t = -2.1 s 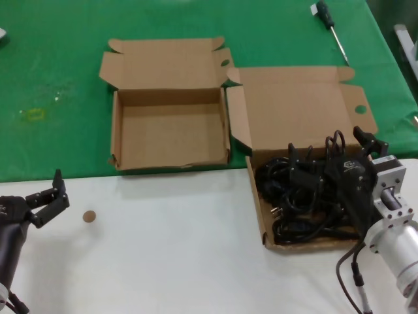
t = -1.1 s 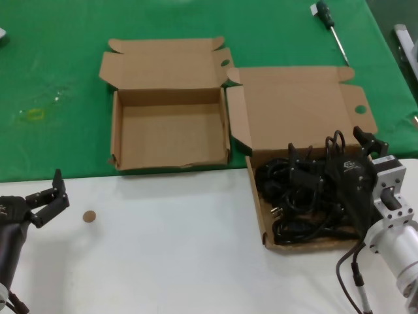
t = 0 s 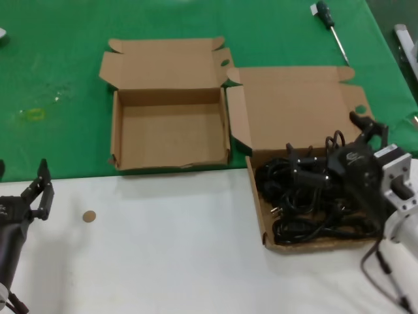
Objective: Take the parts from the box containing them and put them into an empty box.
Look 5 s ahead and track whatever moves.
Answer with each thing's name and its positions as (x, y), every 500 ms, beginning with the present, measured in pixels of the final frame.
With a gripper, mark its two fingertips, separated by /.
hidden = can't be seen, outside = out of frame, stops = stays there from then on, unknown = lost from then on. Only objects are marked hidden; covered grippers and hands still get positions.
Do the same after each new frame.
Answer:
black bundled power cord: (311, 180) (311, 180) (311, 180) (311, 180) (310, 180) (310, 179) (309, 173) (310, 151) (267, 136) (213, 124) (178, 119)
robot's left gripper: (3, 167)/(45, 164) (15, 164)/(35, 162) (22, 163)/(28, 162) stops
robot's right gripper: (291, 149)/(351, 117) (301, 169)/(332, 103) (337, 208)/(326, 140) (329, 193)/(304, 139) (325, 201)/(300, 155) (320, 195)/(303, 162) (313, 182)/(306, 168) (318, 158)/(314, 148) (290, 130)/(287, 120) (218, 126)/(215, 116) (178, 123)/(175, 113)

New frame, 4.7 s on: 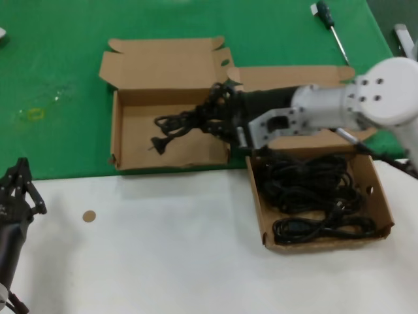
black bundled power cord: (191, 120) (169, 118) (176, 118) (178, 127) stops
robot's left gripper: (22, 162)/(28, 162) (22, 162)/(28, 162) (22, 162)/(28, 162) (22, 162)/(28, 162) (22, 162)/(28, 162) (20, 163)/(31, 162) (10, 165)/(39, 163) outside/(52, 167) outside/(58, 170) stops
robot's right gripper: (198, 124)/(195, 114) (172, 122)/(170, 113) (180, 120)/(176, 107) (190, 124)/(182, 97) (208, 131)/(196, 81) (207, 137)/(202, 77) (207, 141)/(222, 79) (219, 142)/(253, 87) (242, 143)/(292, 101) (277, 147)/(337, 122) (294, 149)/(357, 132)

